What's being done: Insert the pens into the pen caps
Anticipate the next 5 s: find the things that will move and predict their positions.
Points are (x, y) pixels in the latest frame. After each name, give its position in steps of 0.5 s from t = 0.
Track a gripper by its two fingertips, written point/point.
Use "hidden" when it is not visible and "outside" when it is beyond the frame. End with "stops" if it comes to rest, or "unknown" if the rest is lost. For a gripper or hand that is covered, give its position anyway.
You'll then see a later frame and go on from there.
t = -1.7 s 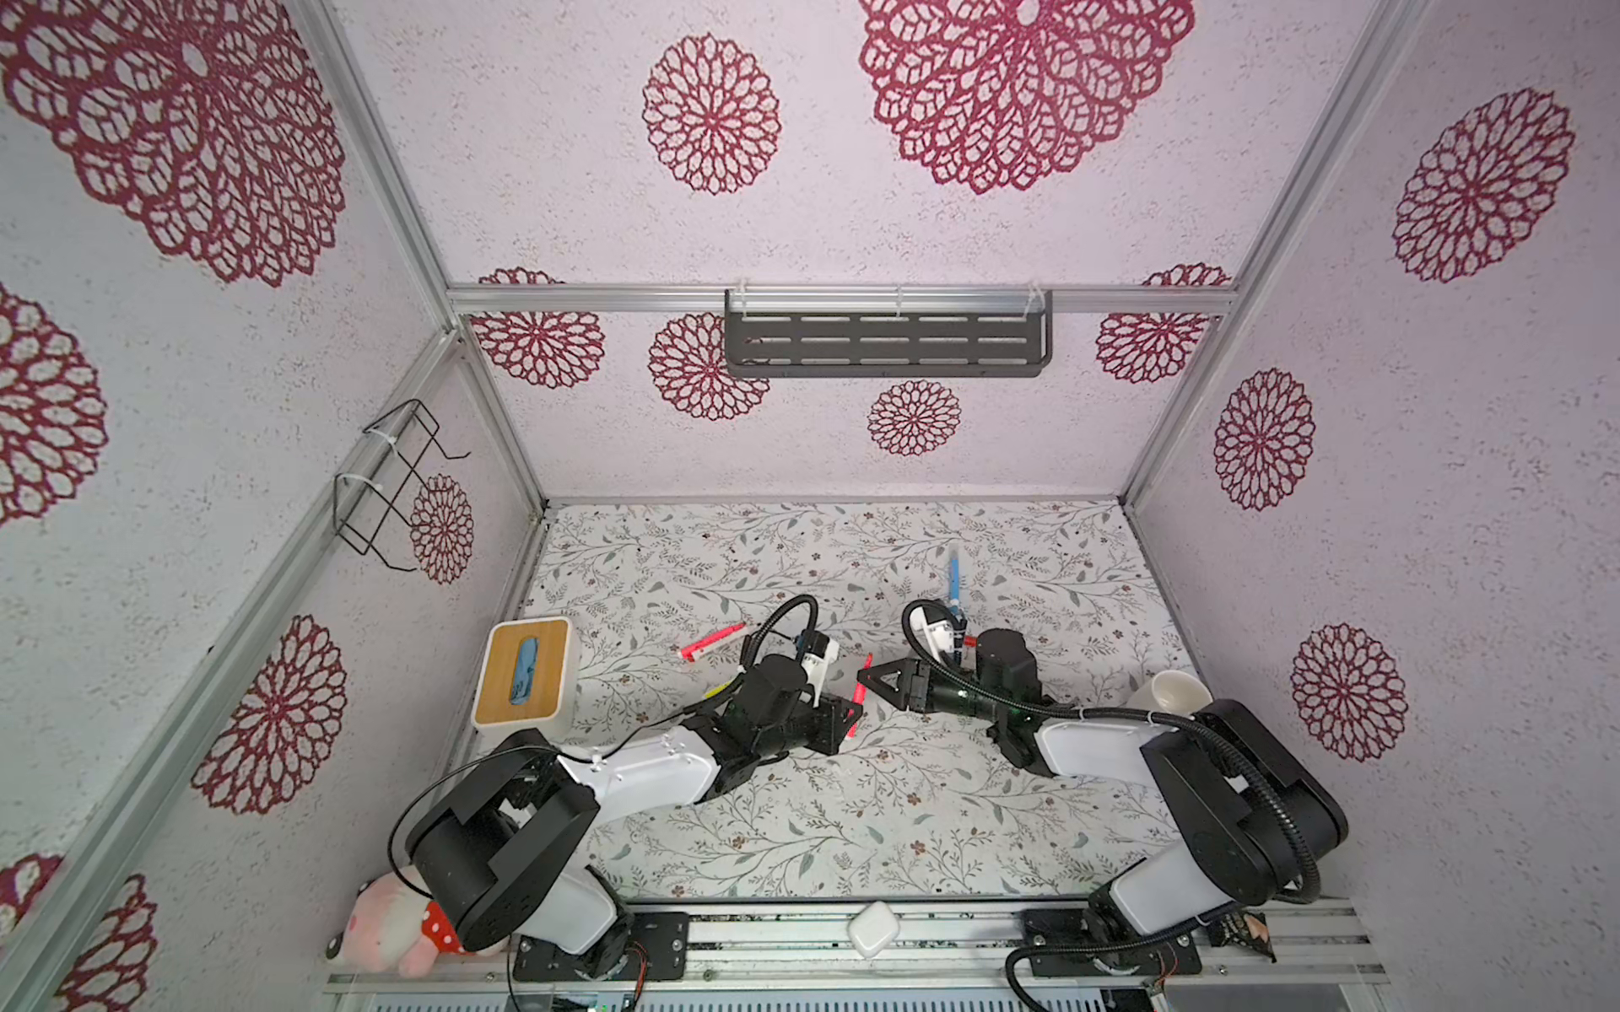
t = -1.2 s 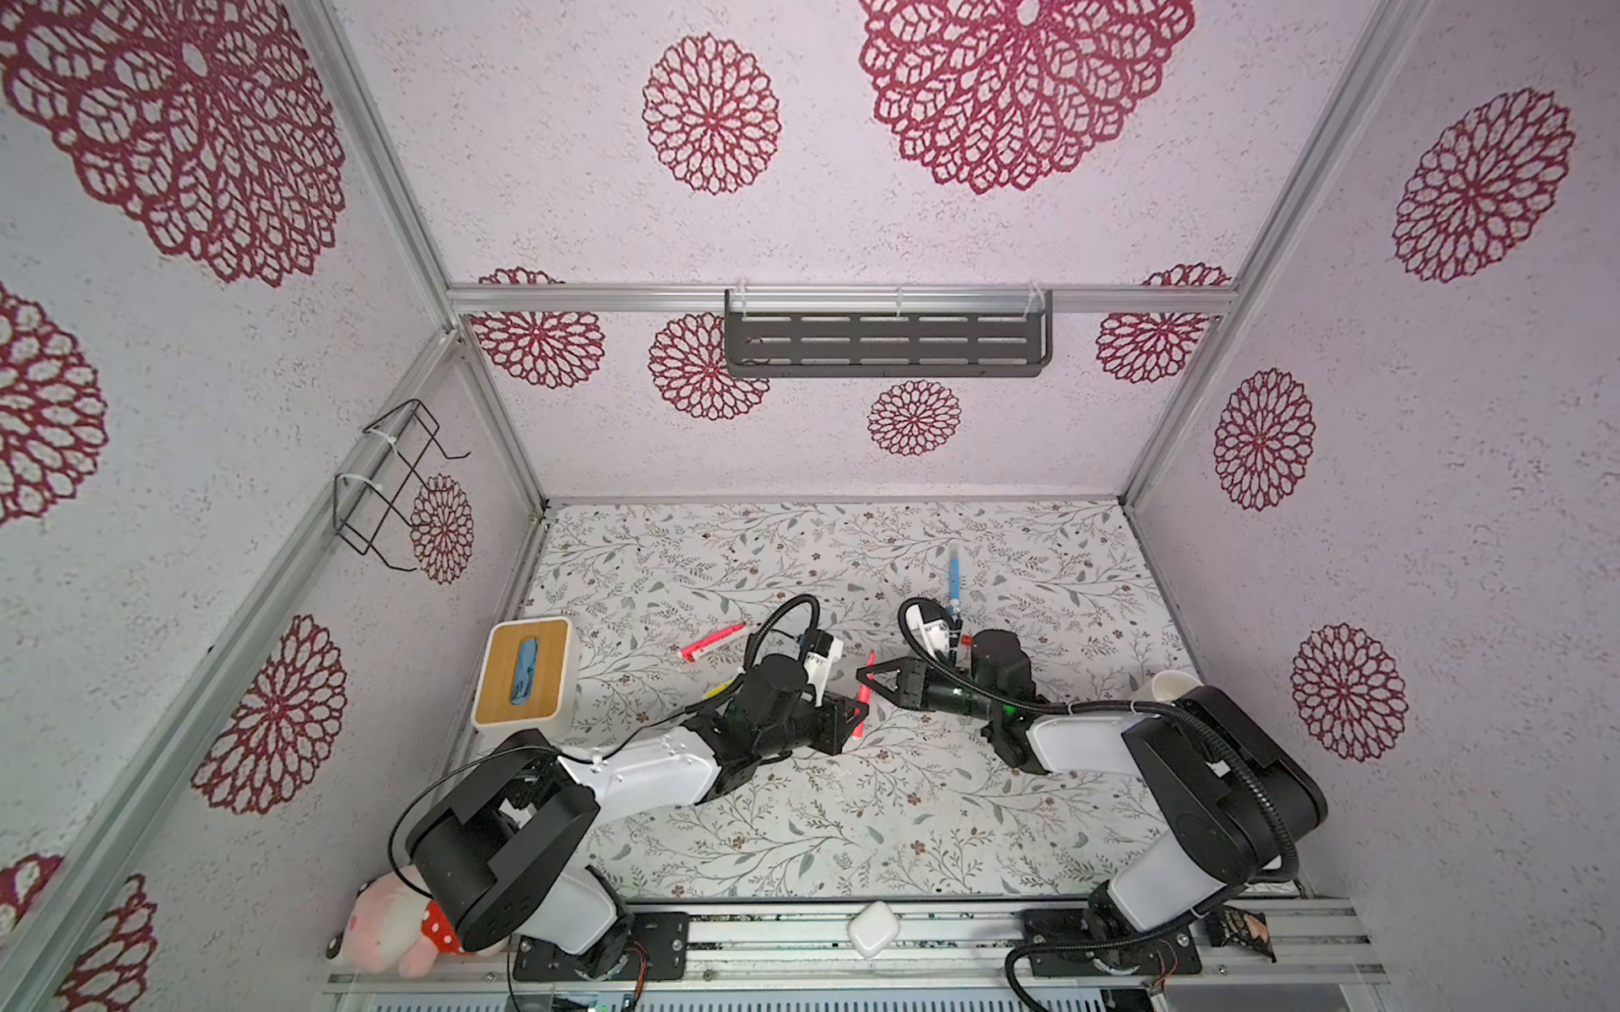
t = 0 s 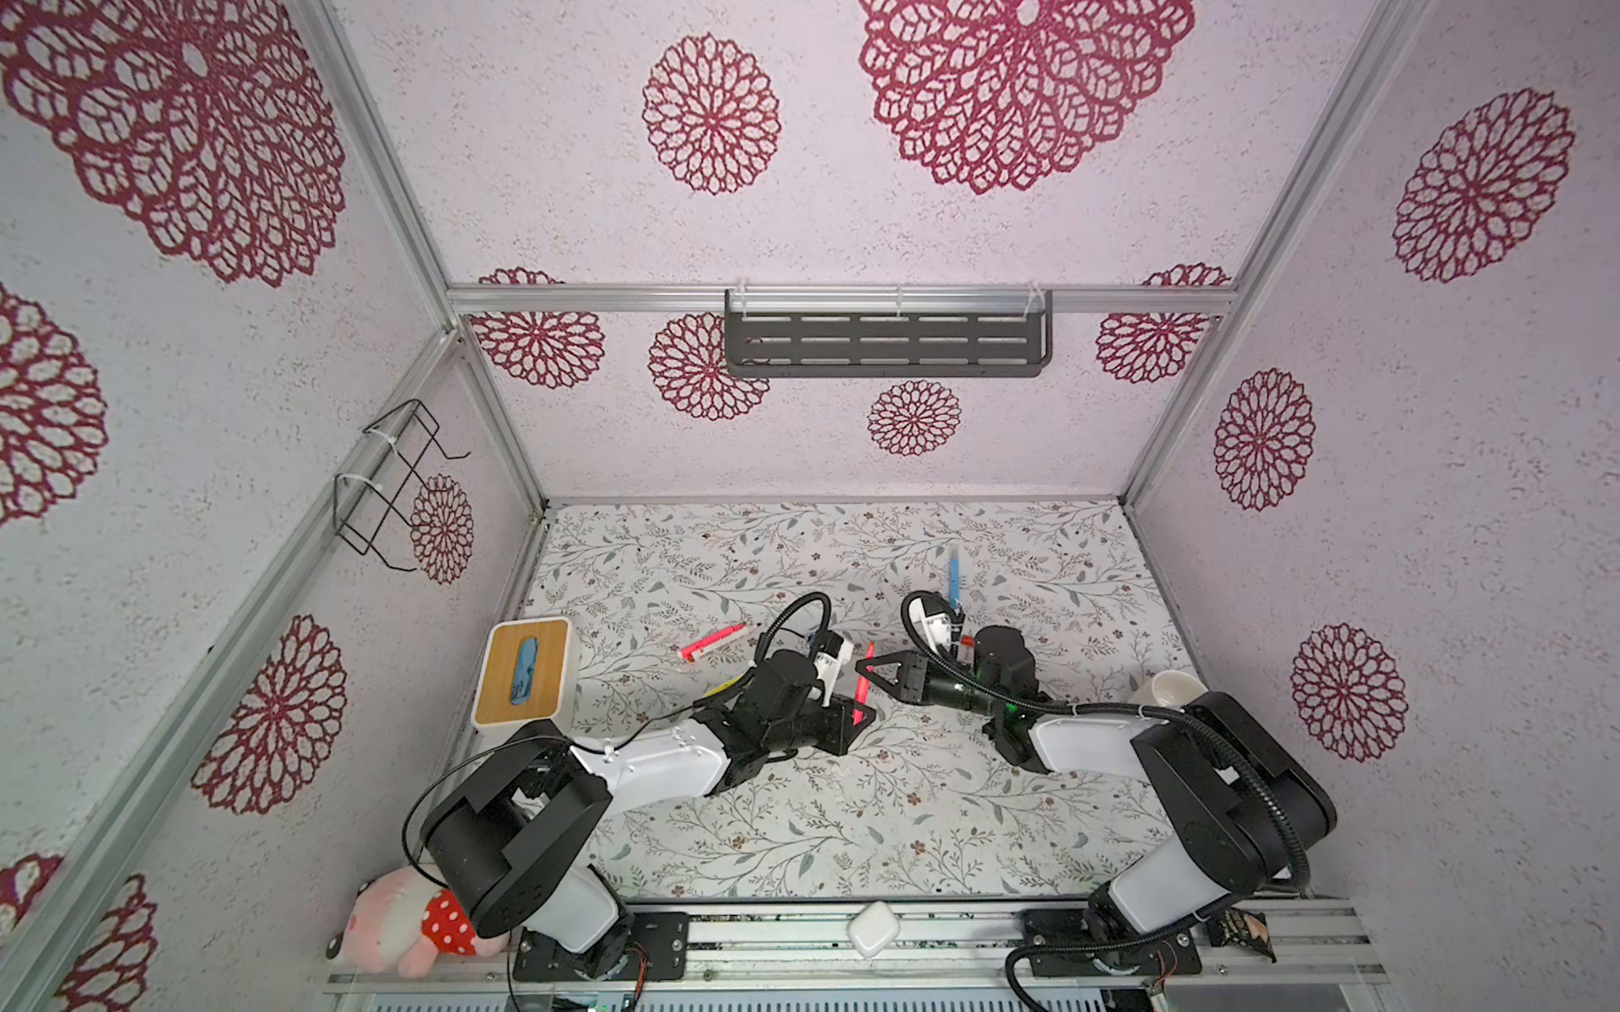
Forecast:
robot's right gripper: (857, 667)/(860, 667) (860, 661)/(875, 662) (932, 653)/(970, 656) (958, 673)/(999, 678) (948, 677)/(986, 682) (939, 677)/(974, 680) (906, 683)/(937, 684) (913, 655)/(946, 657) (926, 652)/(952, 652) (928, 671)/(951, 669) (931, 669)/(948, 665)

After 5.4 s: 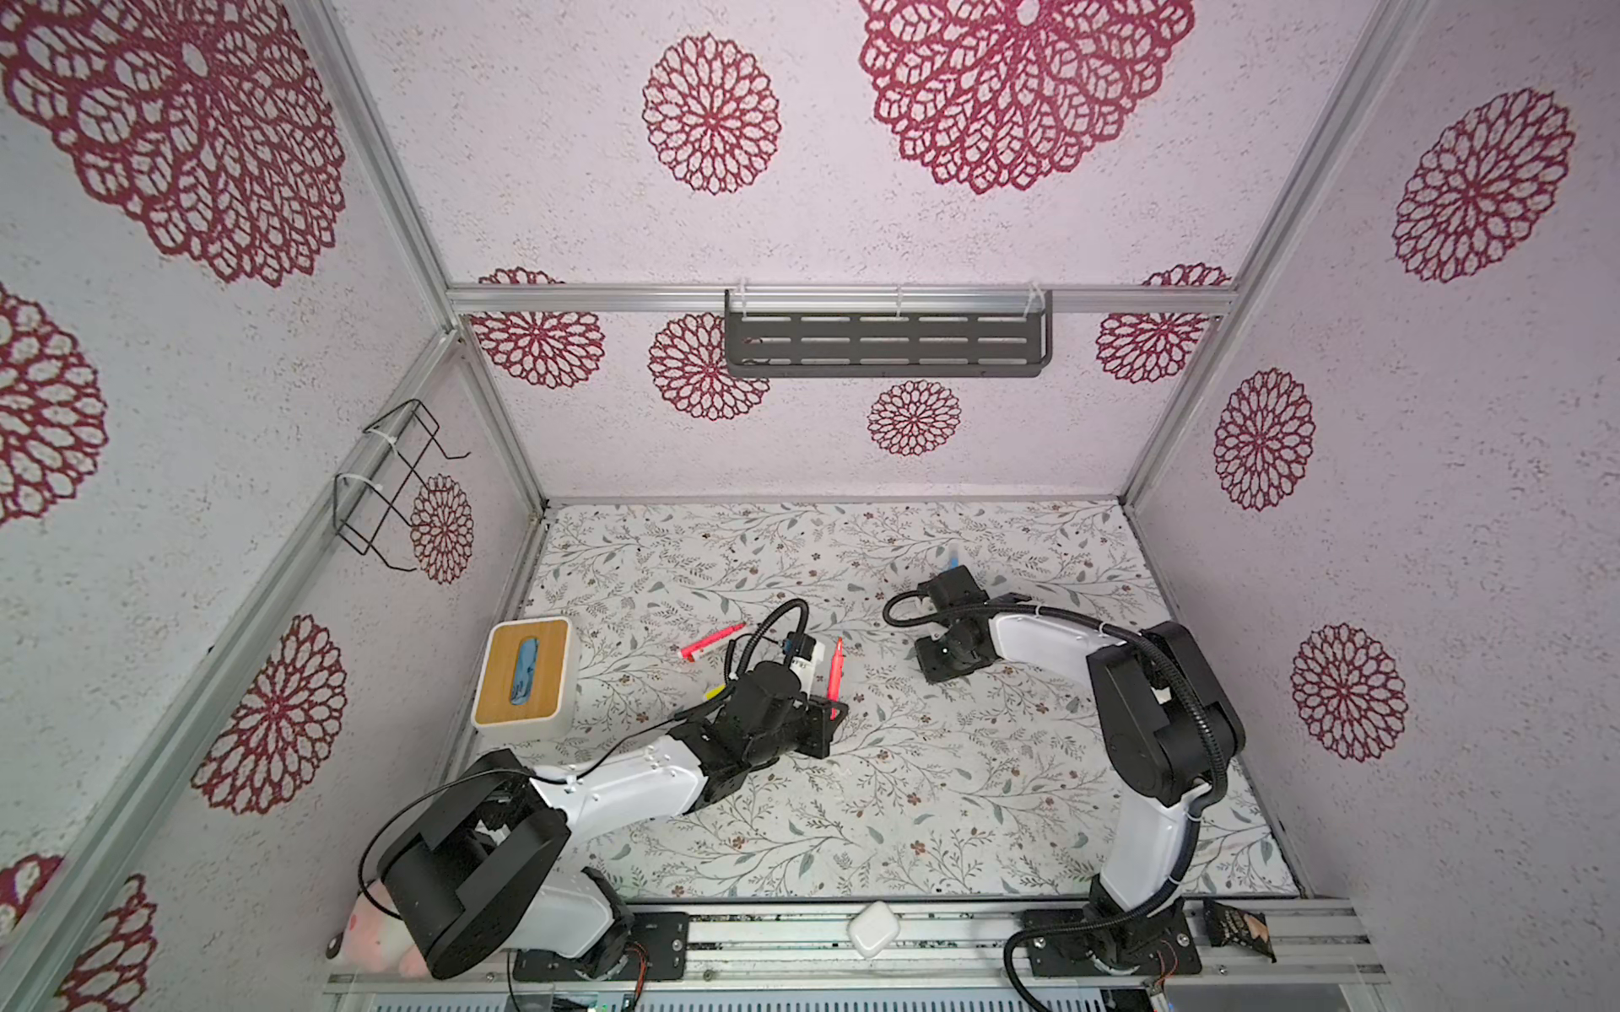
clear pen cap: hidden hidden hidden (876, 610) (867, 619) (863, 626) (860, 635) (859, 646) (869, 631) (881, 606) (868, 615)
robot's left gripper: (835, 708)/(844, 710) (836, 707)/(845, 709) (848, 715)/(857, 718) (857, 719)/(865, 721) (859, 717)/(867, 719) (859, 715)/(867, 718) (857, 714)/(865, 716) (855, 719)/(863, 721) (853, 708)/(862, 710) (854, 706)/(862, 709) (868, 704)/(877, 708)
robot's right gripper: (930, 669)/(938, 667) (906, 634)/(912, 633) (883, 611)/(886, 611) (873, 610)/(875, 610) (866, 618)/(868, 619) (859, 625)/(861, 626) (856, 635)/(858, 636) (856, 650)/(861, 650) (869, 644)/(880, 644) (878, 607)/(899, 602) (855, 624)/(872, 618)

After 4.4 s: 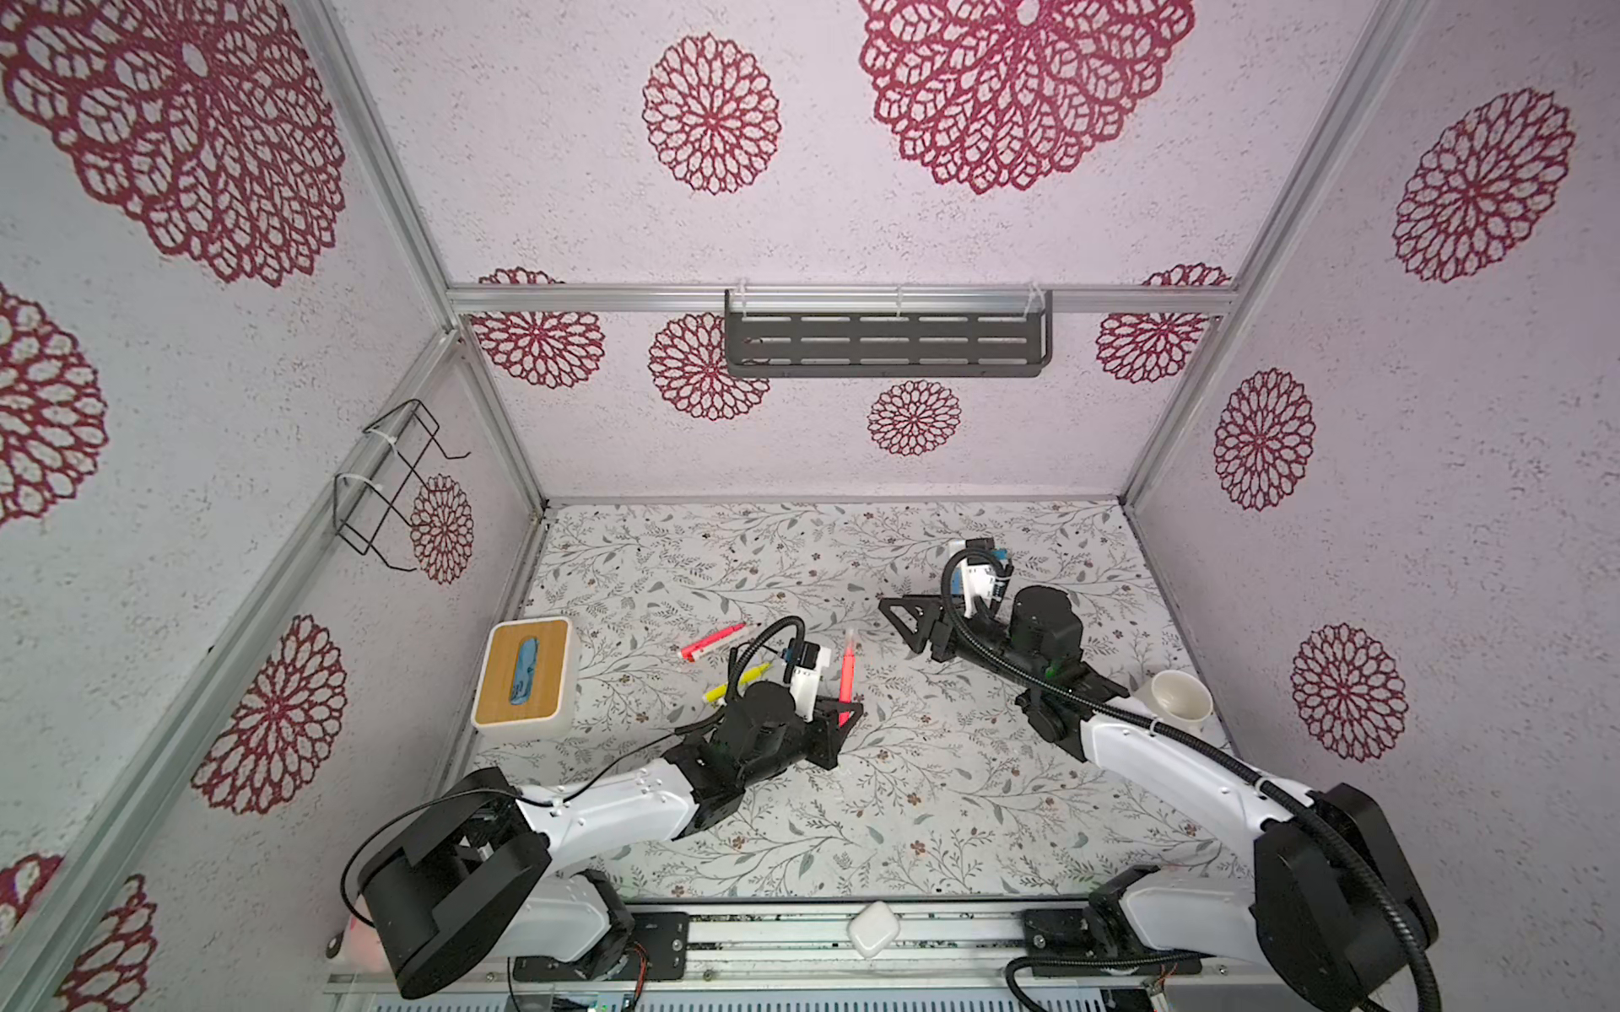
pink highlighter pen: (845, 683) (854, 683) (862, 683) (864, 683) (860, 690) (844, 699) (830, 709) (823, 711) (823, 709) (827, 704) (823, 663)
clear pen cap: (883, 605) (871, 613) (858, 622) (852, 625) (850, 635) (844, 652) (837, 661) (833, 665) (831, 665) (835, 662) (826, 622)
robot's left gripper: (853, 707)/(861, 710) (867, 705)/(875, 708) (872, 701)/(881, 705) (872, 701)/(881, 704) (864, 708)/(872, 712) (848, 717)/(855, 721) (831, 734)/(838, 737) (825, 736)/(831, 738) (824, 739)/(829, 740) (829, 728)/(836, 731) (829, 664)/(836, 667)
robot's right gripper: (880, 604)/(901, 601) (858, 624)/(876, 618) (850, 629)/(863, 624) (846, 619)/(852, 617) (841, 633)/(846, 631) (828, 645)/(834, 643) (817, 664)/(822, 662) (813, 667)/(818, 666) (813, 670)/(818, 669) (810, 659)/(815, 657) (836, 684)/(848, 676)

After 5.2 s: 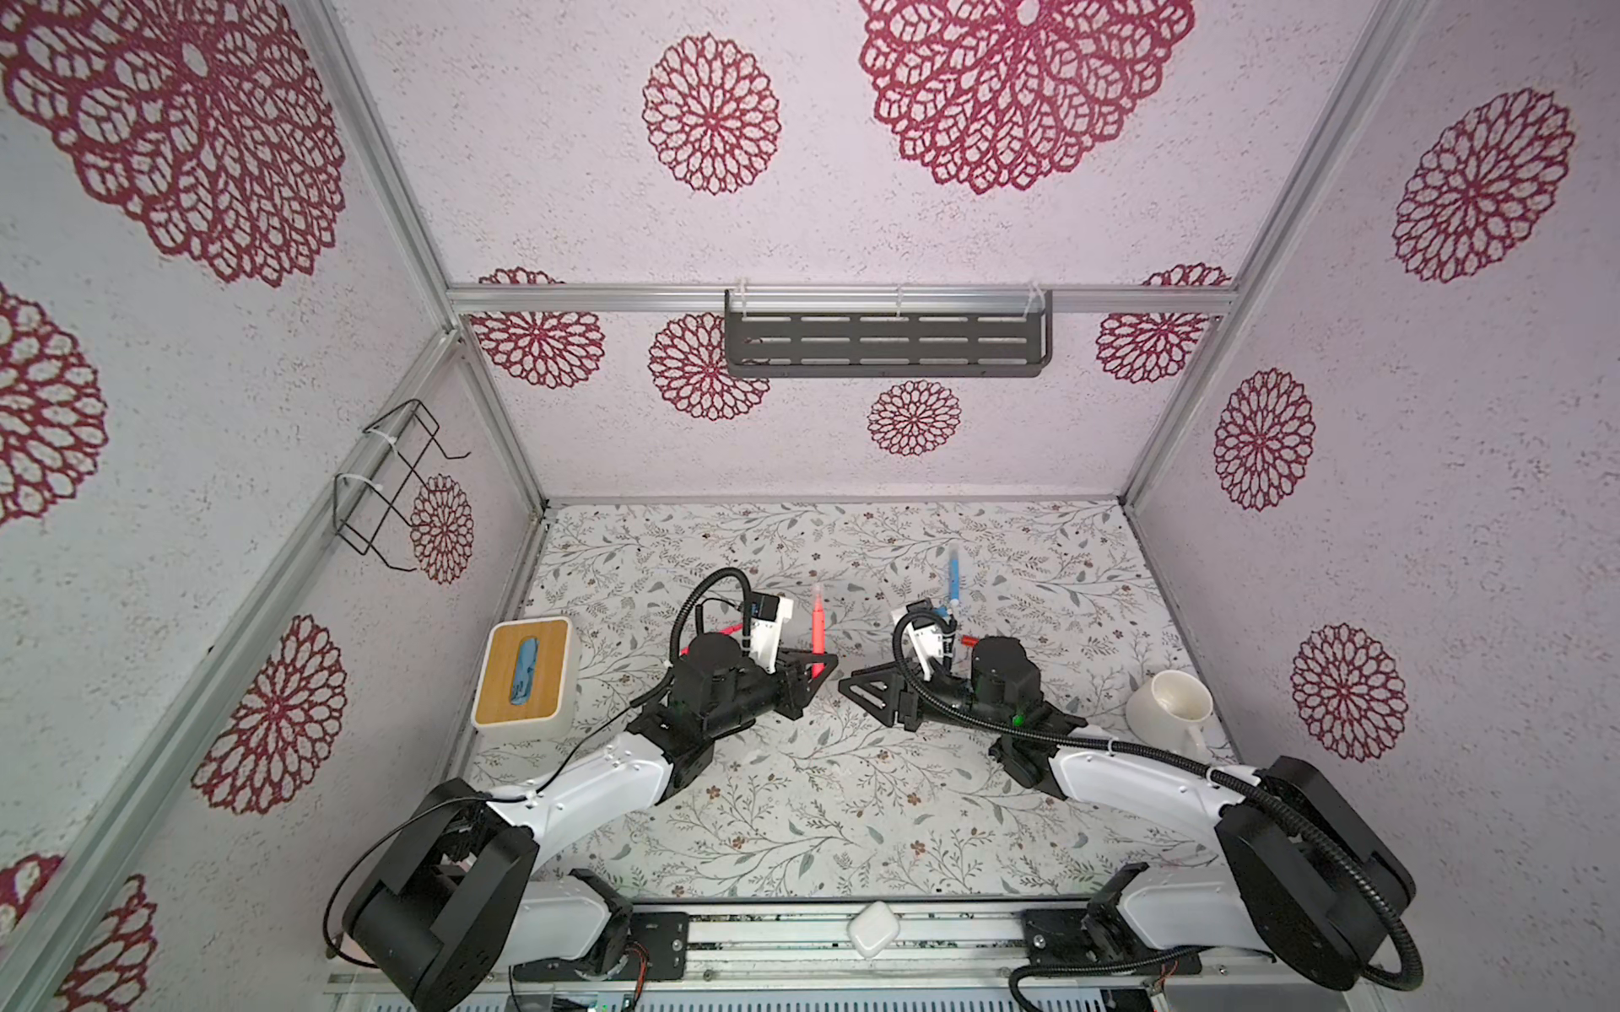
pink highlighter pen: (818, 638) (820, 638) (827, 639) (847, 649) (865, 649) (885, 636) (917, 603) (933, 576) (939, 574) (931, 574) (904, 572)
clear pen cap: (818, 597) (820, 597) (827, 599) (849, 610) (867, 611) (881, 605) hidden hidden hidden hidden hidden
robot's left gripper: (830, 659)/(837, 662) (832, 658)/(839, 661) (840, 664)/(847, 667) (855, 673)/(863, 677) (866, 675)/(874, 679) (842, 671)/(867, 680) (819, 672)/(845, 680) (810, 673)/(836, 680) stops
robot's right gripper: (840, 685)/(852, 677) (851, 678)/(860, 672) (855, 664)/(864, 658) (847, 647)/(855, 641) (849, 647)/(853, 645) (878, 614)/(885, 613) (909, 584)/(917, 584) (932, 560)/(939, 561) (934, 561)/(947, 563) (929, 570)/(944, 571) (907, 573)/(923, 572)

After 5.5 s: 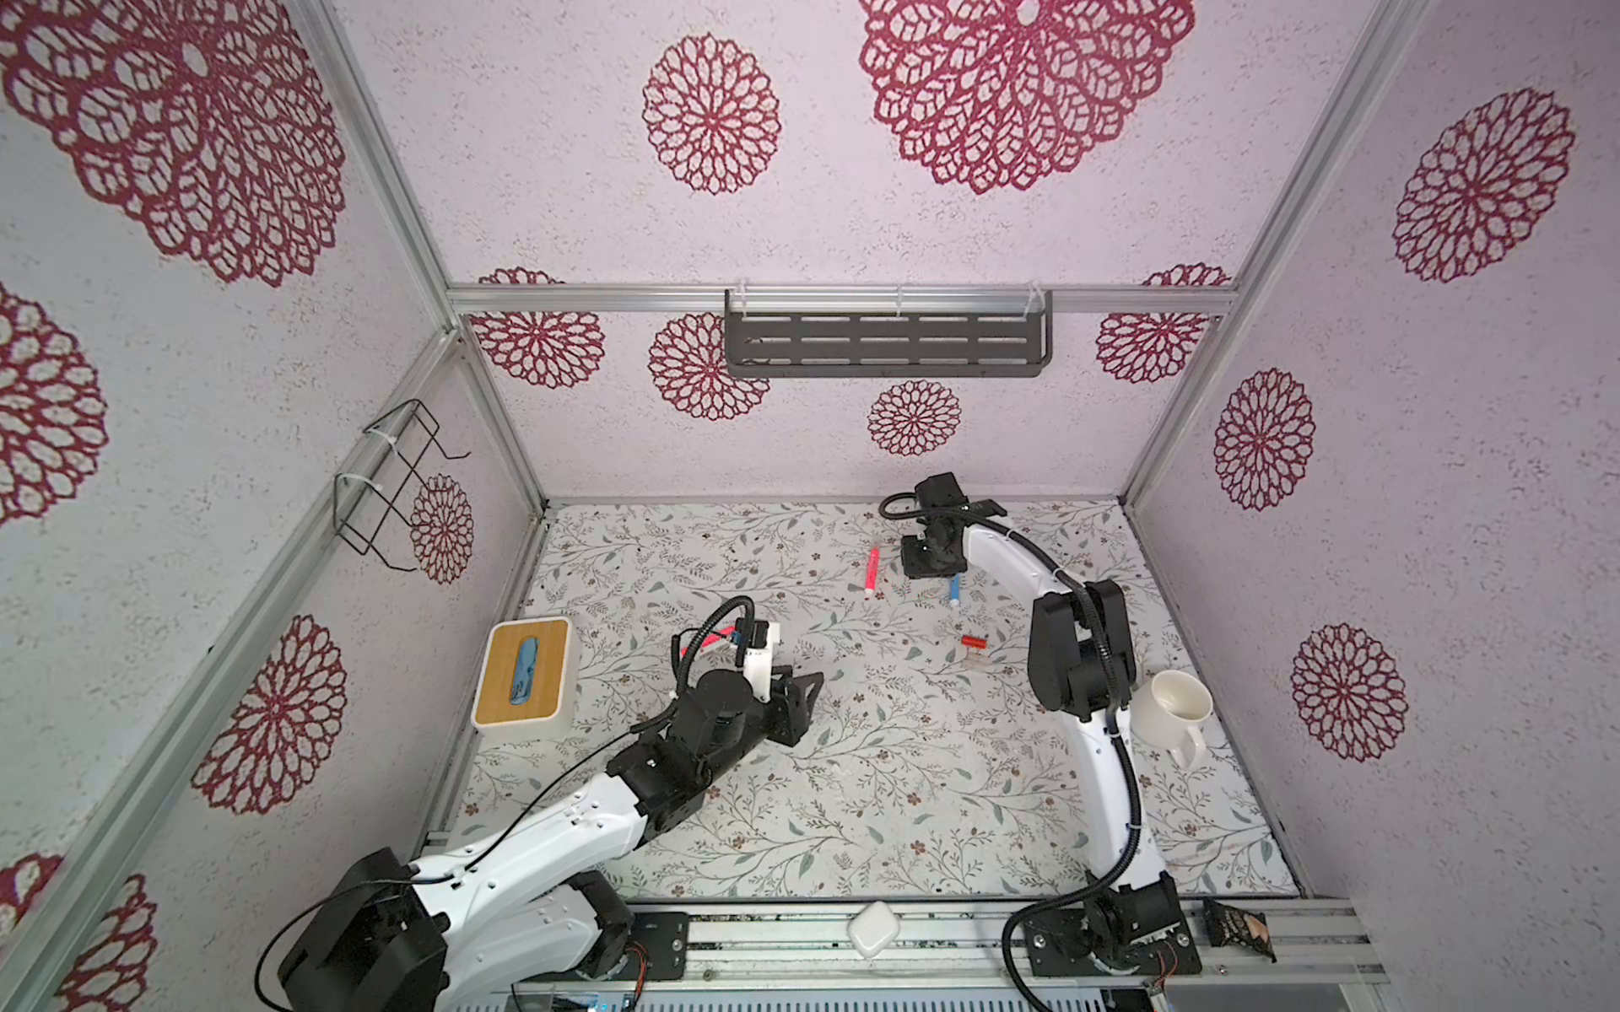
pink highlighter pen: (871, 572) (852, 568) (842, 566) (840, 564) hidden hidden hidden hidden hidden hidden (944, 577)
robot's left gripper: (793, 672)/(822, 679) (776, 667)/(807, 670) (769, 665)/(799, 666) (763, 662)/(793, 663) (755, 667)/(786, 667) (750, 666)/(781, 667) stops
robot's right gripper: (908, 567)/(927, 566) (878, 569)/(907, 568) (846, 561)/(878, 559) (834, 562)/(867, 560) (837, 568)/(864, 566) (855, 575)/(862, 574) (896, 583)/(904, 583) (927, 586)/(935, 586) (936, 589)/(944, 590) (940, 596)/(958, 597) (938, 569)/(962, 571)

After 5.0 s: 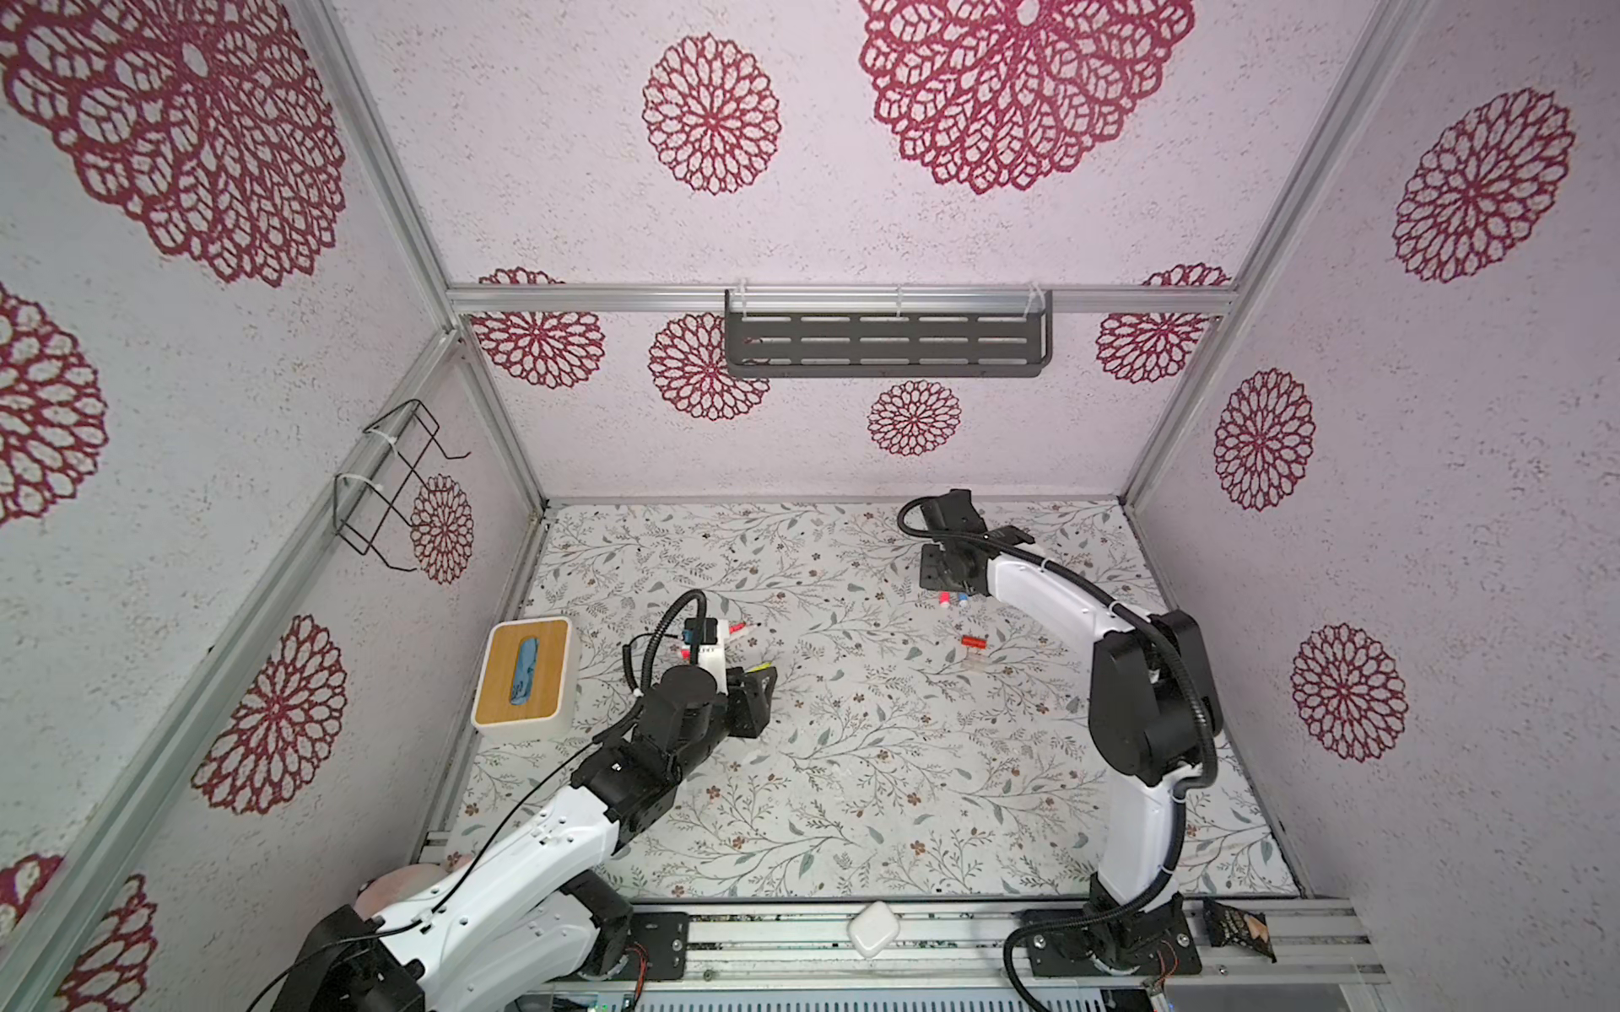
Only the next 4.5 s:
yellow highlighter pen: (737, 683) (737, 683) (737, 683) (737, 683) (737, 683) hidden hidden (786, 687) (810, 689) (833, 690)
robot's left gripper: (743, 673)/(774, 673) (720, 674)/(750, 669) (721, 672)/(750, 666) (718, 685)/(746, 678) (732, 695)/(760, 690) (745, 699)/(764, 697) (761, 700)/(770, 700) (803, 688)/(811, 689) (829, 686)/(837, 687) (834, 686)/(842, 688)
robot's right gripper: (938, 569)/(962, 571) (908, 597)/(939, 594) (895, 633)/(927, 625) (902, 655)/(934, 647) (904, 657)/(935, 649) (910, 657)/(942, 650) (913, 662)/(944, 658) (876, 655)/(899, 655) (843, 650)/(861, 652) (833, 651)/(844, 653)

